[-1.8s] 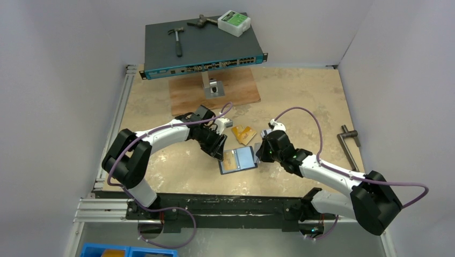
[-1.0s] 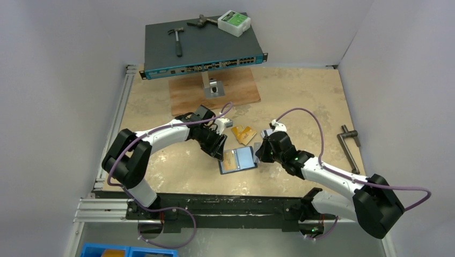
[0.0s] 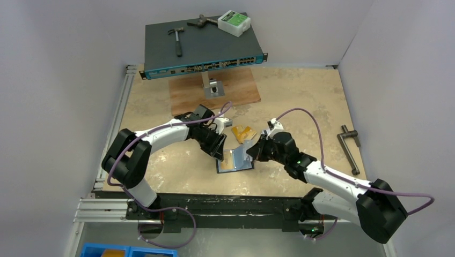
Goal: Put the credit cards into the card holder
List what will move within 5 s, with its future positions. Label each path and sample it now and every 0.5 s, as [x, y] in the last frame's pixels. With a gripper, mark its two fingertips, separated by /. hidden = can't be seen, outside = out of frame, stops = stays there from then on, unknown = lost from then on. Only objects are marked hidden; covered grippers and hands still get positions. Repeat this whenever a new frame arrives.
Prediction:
silver credit card: [248, 150] [240, 153] [238, 158] [237, 155] [240, 157] [243, 160] stops
robot's left gripper: [219, 156]/[223, 159] [216, 153]/[220, 156] [210, 148]/[213, 153] [215, 154]/[212, 163] [224, 158]/[219, 163] [223, 161]/[219, 163] [224, 166]/[222, 168] stops
robot's right gripper: [247, 151]/[248, 151] [240, 153]/[241, 153] [235, 159]/[235, 159] [236, 154]/[237, 154] [241, 157]/[241, 157] [240, 157]/[240, 158] [240, 156]/[241, 156] [243, 159]/[243, 159] stops

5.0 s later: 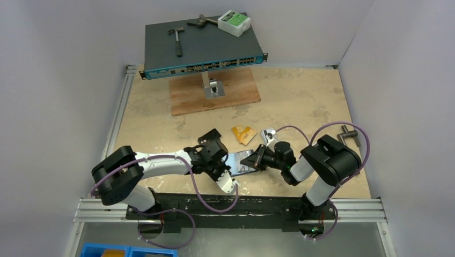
blue card holder: [239, 163] [239, 163] [239, 162] [239, 161] [238, 162] [240, 165] [242, 165] [244, 166] stops
robot's left gripper: [222, 169]/[222, 169] [222, 169]/[222, 169] [222, 169]/[222, 169] [223, 167]/[222, 167] [219, 170]/[219, 170] [225, 164]/[225, 165] [229, 163]/[229, 163] stops
robot's right gripper: [241, 161]/[241, 162] [239, 163]/[239, 164] [236, 163]/[237, 163] [231, 160]/[238, 161] [229, 161]/[238, 162] [231, 164]/[242, 164] [230, 165]/[241, 165] [231, 165]/[243, 166] [237, 166]/[250, 166] [242, 165]/[256, 164] [240, 163]/[253, 162]

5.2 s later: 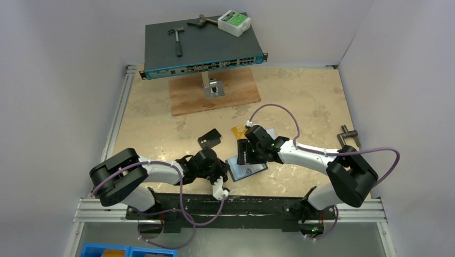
blue card holder: [247, 167] [247, 168] [245, 169] [245, 168] [243, 168] [242, 164] [241, 158] [232, 144] [226, 138] [225, 142] [229, 155]
silver credit card: [245, 168] [241, 169] [238, 170] [237, 169] [236, 169] [235, 166] [234, 161] [225, 148] [219, 141] [218, 145] hidden
robot's left gripper: [229, 167]/[229, 167] [229, 167]/[229, 167] [228, 167]/[228, 167] [216, 153]/[216, 154] [211, 156]/[211, 157] [215, 157]/[216, 157] [215, 155]/[216, 156] [210, 137]/[211, 137] [219, 143]/[219, 144] [218, 145]/[218, 145] [224, 155]/[225, 156]
robot's right gripper: [238, 162]/[251, 162] [232, 164]/[244, 163] [231, 166]/[244, 165] [247, 152]/[264, 152] [251, 164]/[269, 164] [248, 169]/[259, 173] [251, 165]/[251, 166] [242, 150]/[242, 150] [238, 140]/[238, 140] [233, 146]/[233, 146] [230, 160]/[231, 160]

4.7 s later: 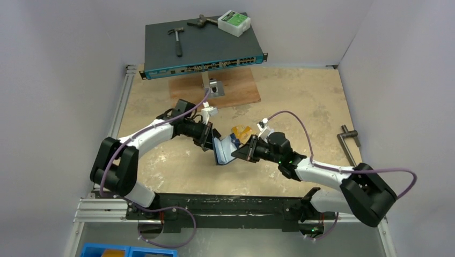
blue card holder: [226, 150] [231, 159] [236, 165] [240, 170] [243, 172] [243, 173] [243, 171] [241, 162] [240, 155] stops
robot's left gripper: [218, 149]/[218, 149] [225, 159]/[226, 159] [232, 163]/[232, 163] [230, 165]/[230, 165] [239, 170]/[239, 171] [243, 172]/[243, 172] [242, 170]/[243, 171] [241, 155]/[241, 155] [229, 135]/[239, 139] [225, 138]/[229, 146] [236, 161]/[235, 164]
robot's right gripper: [232, 154]/[232, 154] [231, 164]/[232, 164] [230, 170]/[238, 174] [237, 175]/[247, 178] [246, 176]/[257, 182] [250, 175]/[262, 181] [256, 172]/[266, 176] [251, 162]/[263, 165] [259, 155]/[261, 156] [248, 151]/[258, 154] [248, 154]/[257, 156]

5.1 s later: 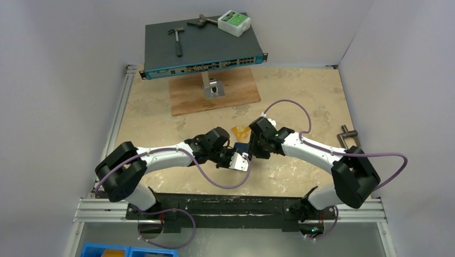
robot's right gripper: [248, 154]/[256, 156] [248, 154]/[255, 156] [248, 148]/[252, 149] [256, 152]/[257, 152] stops

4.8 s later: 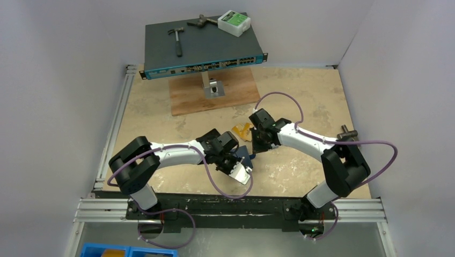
robot's left gripper: [236, 169]/[234, 172] [237, 160]/[235, 164] stops
robot's right gripper: [254, 152]/[255, 152] [254, 152]/[255, 152] [250, 154]/[250, 154] [247, 154]/[247, 154] [244, 154]/[244, 154] [244, 154]/[246, 154] [245, 156]/[250, 156] [249, 154]/[251, 154] [249, 154]/[251, 154] [250, 154]/[250, 154] [246, 155]/[247, 155]

